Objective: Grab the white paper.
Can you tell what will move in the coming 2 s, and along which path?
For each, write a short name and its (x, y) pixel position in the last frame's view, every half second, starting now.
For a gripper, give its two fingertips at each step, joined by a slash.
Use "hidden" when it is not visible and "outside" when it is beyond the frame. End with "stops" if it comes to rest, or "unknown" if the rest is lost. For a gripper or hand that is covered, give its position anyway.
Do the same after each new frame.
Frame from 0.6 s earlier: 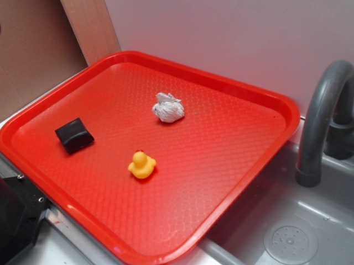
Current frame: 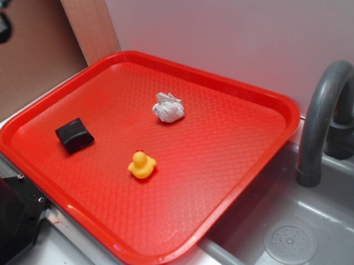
crumpled white paper: (168, 108) (168, 108) (168, 108) (166, 108) (161, 108)
black robot gripper: outside (84, 41)/(106, 46) (128, 72)/(157, 78) (150, 93)/(175, 104) (154, 105)/(174, 118)

